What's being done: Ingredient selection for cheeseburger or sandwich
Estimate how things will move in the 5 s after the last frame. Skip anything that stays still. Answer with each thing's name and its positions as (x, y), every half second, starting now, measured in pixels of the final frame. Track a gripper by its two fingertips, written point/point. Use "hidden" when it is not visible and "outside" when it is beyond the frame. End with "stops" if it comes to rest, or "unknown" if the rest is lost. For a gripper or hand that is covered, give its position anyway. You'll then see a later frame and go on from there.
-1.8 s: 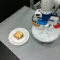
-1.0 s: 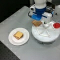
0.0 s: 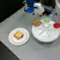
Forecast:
gripper: (34, 15)/(40, 16) (33, 13)/(37, 13) (32, 14)/(35, 13) (32, 16)/(35, 14) (33, 17)/(35, 14) (33, 19)/(36, 15) (34, 20)/(36, 16) (35, 21)/(36, 18) (35, 22)/(37, 18) (35, 22)/(37, 18) (35, 22)/(37, 18)

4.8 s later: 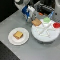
brown bread slice: (37, 23) (37, 23) (37, 23) (37, 23) (37, 23) (37, 22) (35, 21) (34, 20) (32, 21) (29, 23) (26, 25)
gripper: (35, 22)/(37, 18) (36, 22)/(37, 18) (35, 22)/(37, 18) (35, 22)/(36, 18) (35, 22)/(37, 18) (35, 22)/(36, 19) (35, 21)/(35, 20) (33, 20)/(33, 19) (30, 17)/(30, 17) (27, 20)/(27, 20) (24, 23)/(25, 23)

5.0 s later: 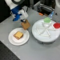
brown bread slice: (26, 25) (23, 28) (20, 30) (19, 32) (19, 32) (19, 32) (19, 32) (19, 33) (19, 33) (19, 33) (20, 34)
gripper: (24, 23)/(25, 23) (22, 26)/(23, 26) (18, 29)/(19, 29) (18, 30)/(18, 30) (18, 30)/(18, 30) (18, 30)/(18, 31) (18, 31)/(18, 31) (18, 31)/(18, 31) (17, 31)/(18, 31) (17, 31)/(18, 31) (15, 30)/(19, 31)

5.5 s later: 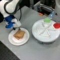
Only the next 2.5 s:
gripper: (15, 30)/(19, 30) (15, 28)/(19, 29) (16, 27)/(20, 29) (18, 25)/(24, 28) (23, 23)/(29, 26) (27, 20)/(33, 24)

